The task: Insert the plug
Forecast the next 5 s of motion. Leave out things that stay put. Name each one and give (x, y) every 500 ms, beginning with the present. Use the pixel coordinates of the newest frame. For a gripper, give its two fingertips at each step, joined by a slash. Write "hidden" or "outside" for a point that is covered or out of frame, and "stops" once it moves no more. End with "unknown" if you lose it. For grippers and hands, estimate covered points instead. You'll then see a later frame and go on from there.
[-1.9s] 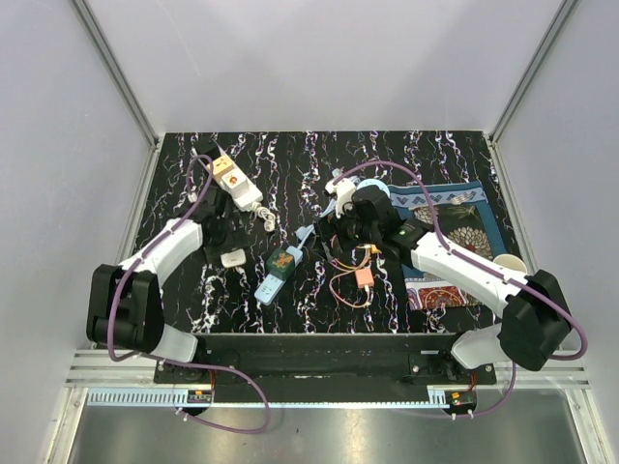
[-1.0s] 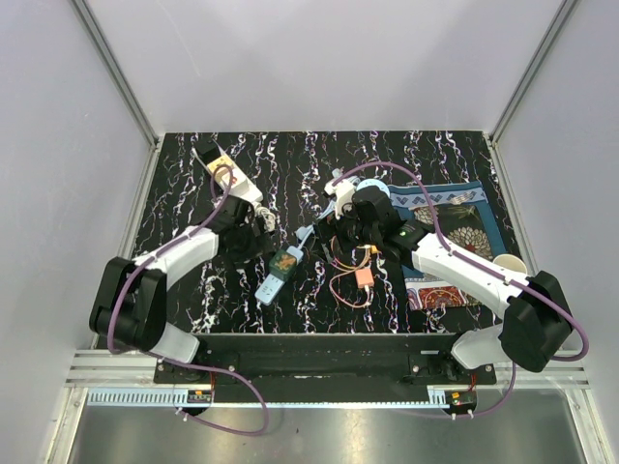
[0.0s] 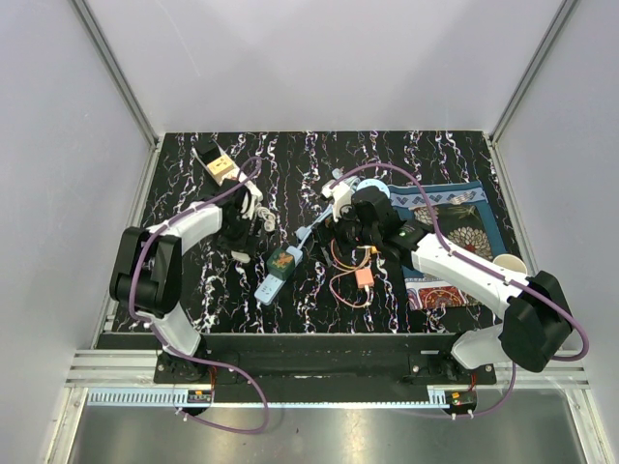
white plug adapter: (242, 254) (243, 253) (238, 240) hidden hidden hidden (267, 216) (269, 215) (271, 216) (278, 216) (285, 222)
light blue power strip with green cube: (279, 276) (279, 276) (279, 276) (279, 276) (295, 264) (301, 261) stops
left gripper: (232, 253)/(252, 253) (233, 253)/(252, 255) (228, 241)/(249, 242) (212, 243)/(231, 240) (212, 243)/(228, 238) (244, 239)/(250, 231) (268, 234)/(271, 227) (276, 232)/(280, 225) (277, 232)/(281, 226) (264, 233)/(273, 221) (282, 235)/(288, 227)
right gripper: (315, 236)/(329, 264) (315, 238)/(329, 267) (275, 261)/(303, 289) (271, 266)/(295, 288) (287, 249)/(310, 266) (283, 222)/(299, 234) (274, 214)/(287, 222) (273, 216)/(282, 220) (275, 217)/(280, 220) (287, 214)/(290, 218) (294, 219)/(297, 224)

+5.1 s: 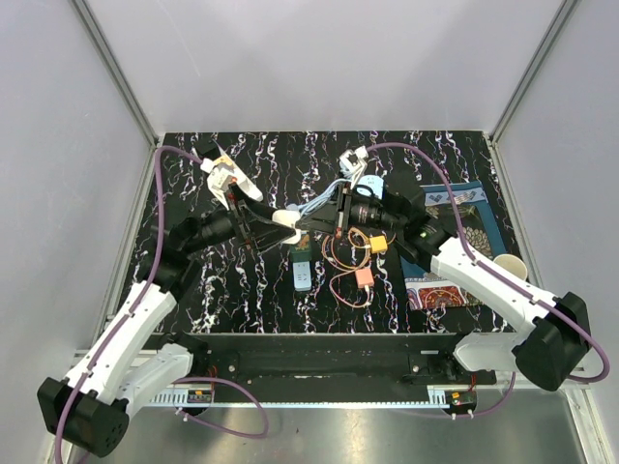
white plug adapter: (286, 225) (287, 225) (288, 225) (289, 225) (291, 227) (292, 228) (286, 230) (280, 232) (286, 252) (293, 272) (295, 274)
left gripper: (292, 236)/(296, 230) (294, 235)/(298, 229) (297, 234)/(300, 229) (299, 233)/(302, 228) (301, 234)/(304, 230) (303, 236)/(306, 231) (296, 237)/(299, 232) (289, 239)/(293, 234) (289, 255)/(297, 252) (288, 272)/(300, 271) (289, 274)/(302, 273)
right gripper: (295, 222)/(298, 227) (296, 222)/(299, 227) (298, 221)/(300, 226) (299, 220)/(302, 225) (300, 221)/(303, 226) (301, 222)/(304, 227) (309, 223)/(315, 229) (318, 223)/(326, 231) (343, 227)/(351, 242) (369, 231)/(375, 253) (372, 234)/(379, 256)

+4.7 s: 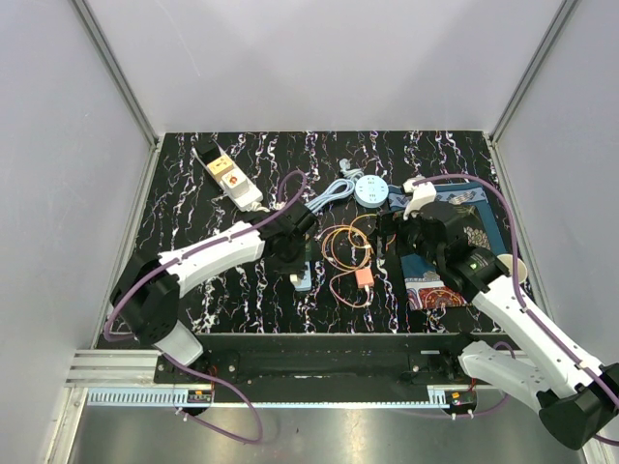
white plug adapter: (294, 275) (296, 274) (297, 273) (296, 274) (296, 276) (300, 276) (302, 276) (295, 255) (293, 229) (303, 225) (305, 221)
left gripper: (288, 275)/(301, 274) (290, 274)/(302, 273) (291, 273)/(304, 272) (291, 274)/(303, 273) (290, 276)/(303, 275) (294, 276)/(307, 276) (295, 276)/(309, 276) (295, 258)/(304, 255) (303, 235)/(306, 230) (313, 231)/(316, 226) (316, 228)/(319, 224)
right gripper: (372, 232)/(379, 254) (371, 234)/(379, 257) (370, 237)/(379, 260) (370, 237)/(379, 260) (370, 237)/(379, 260) (368, 240)/(378, 262) (366, 242)/(377, 265) (351, 246)/(363, 264) (327, 240)/(339, 250) (316, 226)/(324, 233) (317, 220)/(323, 227)

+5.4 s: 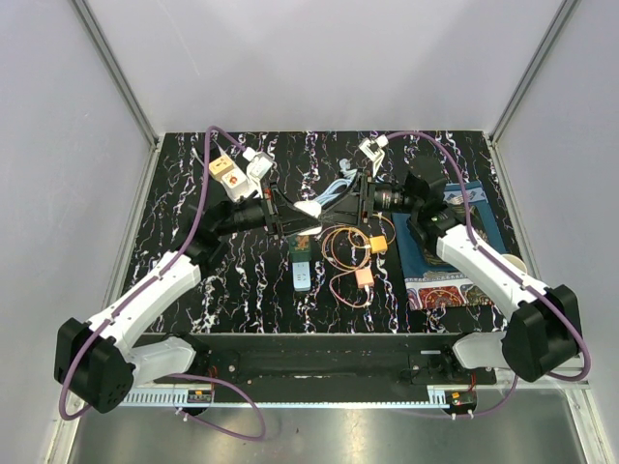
white plug adapter: (308, 218) (308, 220) (308, 222) (307, 222) (307, 222) (305, 225) (301, 231) (297, 249) (293, 271) (292, 277) (291, 277)
left gripper: (318, 226)/(321, 221) (318, 228)/(321, 224) (318, 231)/(321, 226) (318, 231)/(321, 226) (317, 230)/(320, 225) (315, 233)/(318, 228) (311, 238)/(314, 233) (301, 254)/(308, 250) (289, 272)/(301, 270) (286, 277)/(300, 276) (286, 277)/(299, 276)
right gripper: (317, 215)/(322, 221) (319, 217)/(323, 223) (320, 219)/(324, 225) (321, 220)/(325, 225) (321, 220)/(326, 225) (324, 223)/(331, 228) (330, 228)/(340, 234) (349, 227)/(358, 241) (371, 225)/(378, 248) (380, 224)/(386, 251) (382, 224)/(387, 251)

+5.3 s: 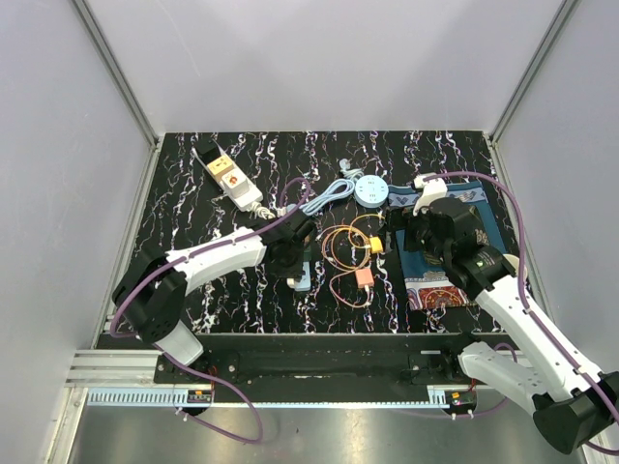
white plug adapter: (291, 277) (293, 277) (294, 276) (302, 277) (304, 271) (302, 242) (313, 245) (317, 253) stops
left gripper: (285, 277)/(299, 276) (287, 276)/(300, 276) (288, 276)/(302, 276) (296, 277)/(309, 278) (297, 271)/(311, 271) (310, 249)/(313, 244) (324, 255)/(327, 250) (327, 262)/(330, 258) stops
right gripper: (383, 224)/(388, 251) (382, 226)/(387, 253) (381, 228)/(387, 254) (377, 232)/(384, 258) (373, 236)/(381, 260) (343, 249)/(361, 261) (330, 249)/(340, 256) stops

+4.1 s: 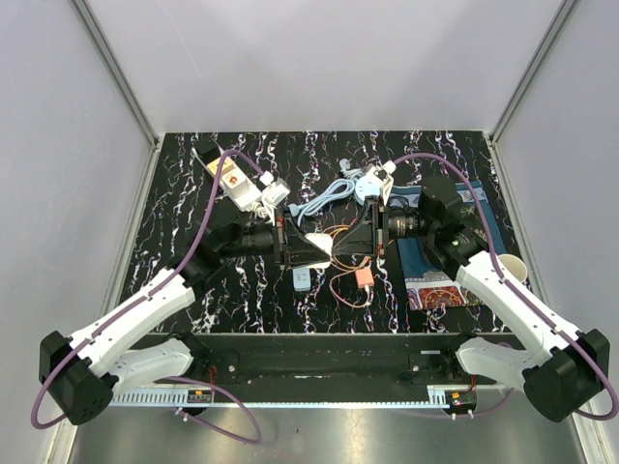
white plug adapter: (318, 250) (319, 251) (319, 251) (317, 253) (310, 256) (303, 260) (299, 268) (295, 275) stops
left gripper: (328, 260)/(331, 255) (329, 260)/(332, 255) (329, 260)/(332, 255) (327, 261)/(330, 256) (320, 263)/(323, 258) (311, 266)/(315, 260) (299, 270)/(308, 267) (289, 274)/(302, 273) stops
right gripper: (332, 248)/(336, 254) (332, 248)/(336, 254) (333, 248)/(336, 254) (335, 249)/(341, 255) (340, 250)/(354, 257) (348, 250)/(367, 260) (374, 249)/(383, 268) (394, 248)/(396, 275) (395, 250)/(397, 277) stops

